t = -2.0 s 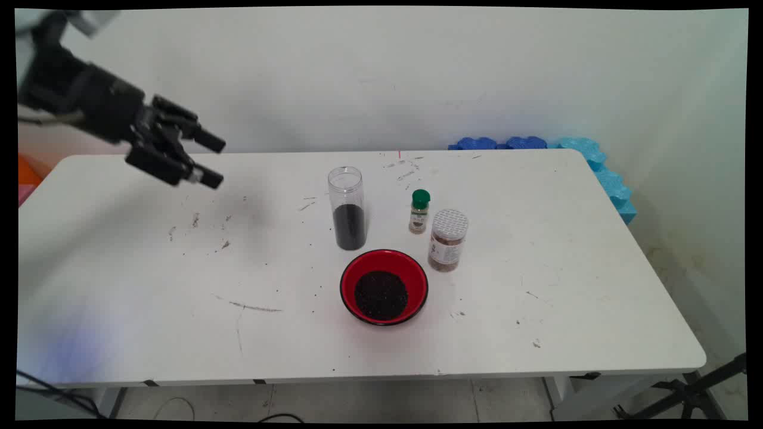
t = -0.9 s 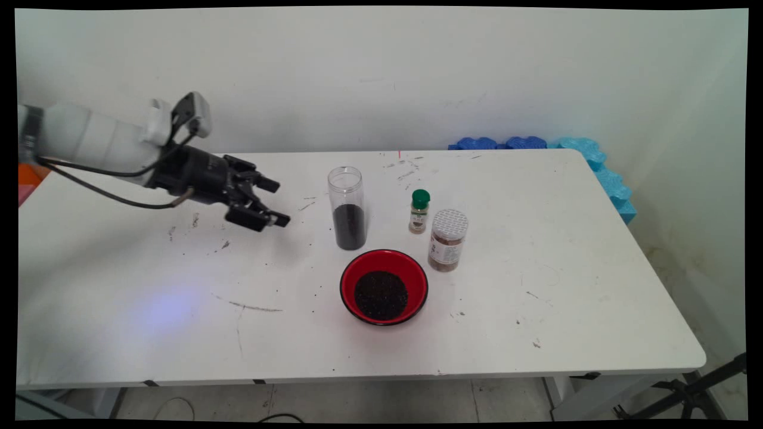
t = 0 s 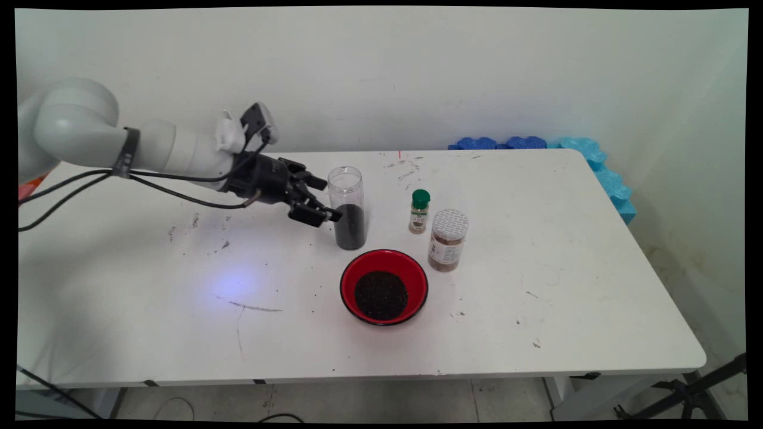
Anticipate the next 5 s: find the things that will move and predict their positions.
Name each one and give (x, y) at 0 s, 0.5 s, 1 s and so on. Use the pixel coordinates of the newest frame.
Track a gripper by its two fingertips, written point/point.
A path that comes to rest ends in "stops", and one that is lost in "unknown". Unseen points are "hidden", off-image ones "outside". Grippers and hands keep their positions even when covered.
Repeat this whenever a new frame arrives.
tall clear jar of dark grains: (348, 209) (348, 209) (343, 208) (330, 206) (300, 202) (267, 211) (257, 231) (283, 255) (320, 275) (348, 291) (366, 300)
black two-finger gripper: (340, 217)/(325, 186) (351, 218)/(337, 186) (350, 215)/(339, 185) (338, 210)/(330, 184) (308, 205)/(302, 178) (272, 215)/(269, 185) (259, 236)/(260, 201) (285, 259)/(288, 222) (324, 276)/(324, 242) (357, 285)/(349, 256) (378, 286)/(364, 269)

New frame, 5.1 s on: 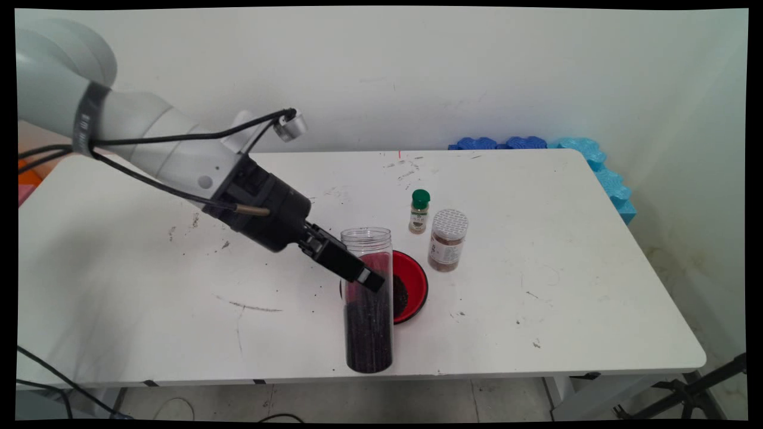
tall clear jar of dark grains: (368, 300) (374, 305) (381, 297) (389, 298) (397, 296) (404, 290) (412, 286) (419, 281) (427, 275) (434, 269) (440, 266)
black two-finger gripper: (380, 285)/(366, 273) (385, 281)/(362, 278) (387, 265)/(356, 278) (393, 260)/(358, 285) (398, 256)/(361, 289) (402, 251)/(366, 290) (407, 248)/(371, 290) (411, 245)/(378, 290) (416, 241)/(387, 287) (421, 237)/(395, 285) (426, 235)/(402, 284)

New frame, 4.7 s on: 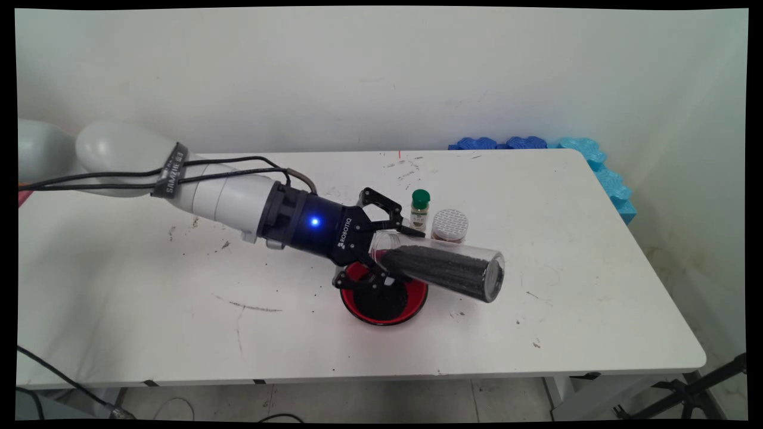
tall clear jar of dark grains: (438, 266) (443, 266) (448, 266) (446, 270) (444, 275) (441, 280) (435, 275) (428, 248) (423, 219) (413, 192) (396, 162)
black two-finger gripper: (423, 235)/(399, 284) (428, 236)/(404, 285) (433, 237)/(409, 286) (433, 238)/(407, 285) (433, 240)/(406, 284) (433, 242)/(403, 282) (432, 239)/(401, 265) (433, 220)/(404, 234) (433, 198)/(408, 201) (424, 178)/(404, 171) (407, 157)/(393, 141)

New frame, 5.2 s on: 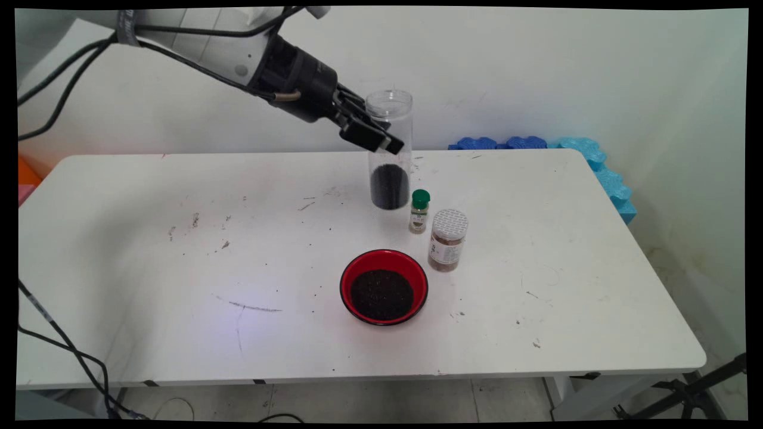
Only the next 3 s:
tall clear jar of dark grains: (390, 150) (376, 138) (371, 139) (364, 164) (357, 185) (354, 197) (354, 201)
black two-finger gripper: (401, 149)/(389, 129) (386, 140)/(375, 117) (380, 142)/(370, 119) (373, 166)/(361, 144) (367, 186)/(354, 165) (364, 197)/(351, 177) (364, 201)/(351, 180)

